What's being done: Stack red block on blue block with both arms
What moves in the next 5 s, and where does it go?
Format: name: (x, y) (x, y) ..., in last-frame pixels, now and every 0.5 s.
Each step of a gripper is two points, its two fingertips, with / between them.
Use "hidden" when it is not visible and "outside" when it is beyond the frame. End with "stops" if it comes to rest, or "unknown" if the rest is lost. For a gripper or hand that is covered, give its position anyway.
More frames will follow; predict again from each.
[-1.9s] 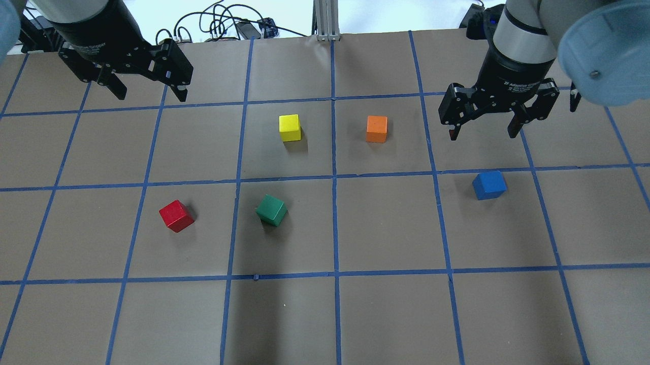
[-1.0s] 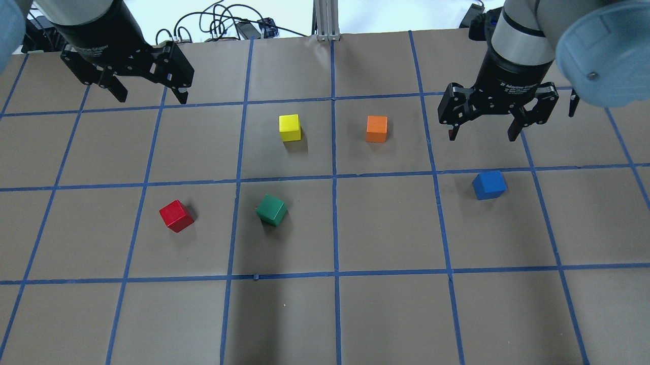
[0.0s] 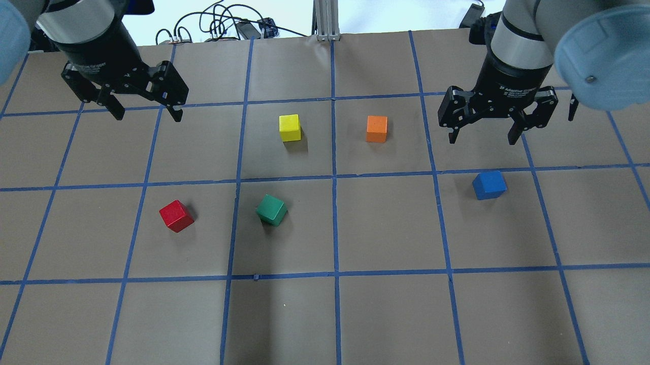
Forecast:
red block: (177, 216) (177, 216) (177, 216) (177, 216) (177, 216) (187, 201) (203, 184) (282, 177) (335, 187) (353, 193) (357, 193)
robot's left gripper: (124, 116)/(177, 116) (110, 158)/(157, 152) (124, 192)/(165, 185) (146, 215)/(182, 204) (156, 220)/(190, 209) (167, 207)/(187, 201) (199, 175)/(221, 172) (274, 168)/(297, 168) (326, 180)/(348, 177) (342, 189)/(362, 186) (326, 170)/(360, 163)

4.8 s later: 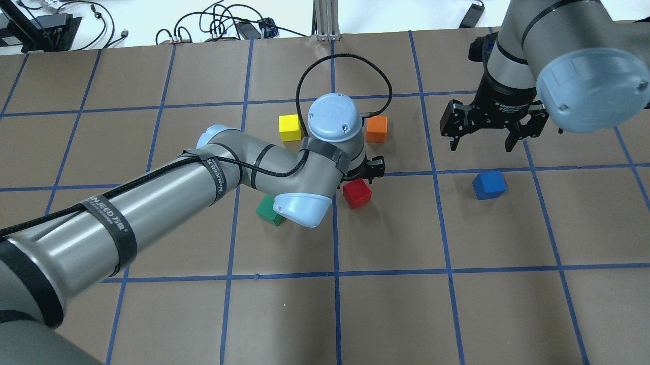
red block: (357, 193) (357, 193) (357, 193) (357, 193) (357, 193) (357, 193) (357, 193) (357, 193) (357, 193) (385, 174) (422, 149)
robot's left gripper: (338, 181)/(363, 176) (291, 149)/(330, 140) (202, 116)/(250, 113) (150, 95)/(203, 94) (143, 103)/(196, 103) (142, 98)/(195, 97) stops
robot's right gripper: (455, 146)/(505, 148) (454, 147)/(505, 148) (426, 144)/(474, 144) (378, 154)/(419, 149) (355, 166)/(392, 158) (348, 183)/(383, 171) (344, 192)/(378, 179) (342, 193)/(375, 181) (344, 194)/(373, 183) (353, 187)/(373, 180) (403, 149)/(425, 146)

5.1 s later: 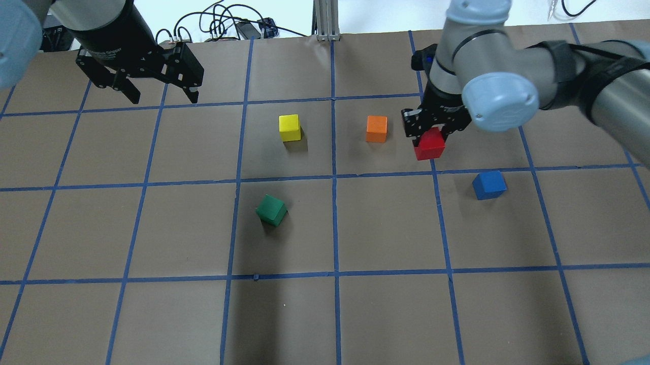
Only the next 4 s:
red block: (429, 144) (472, 157) (500, 170) (500, 179) stops
robot's right gripper: (417, 143)/(441, 140) (482, 142)/(507, 143) (489, 169)/(512, 169) (488, 177)/(510, 176) (487, 178)/(510, 177) (485, 178)/(515, 175) (486, 167)/(526, 163) (500, 132)/(548, 130) (456, 124)/(509, 120)

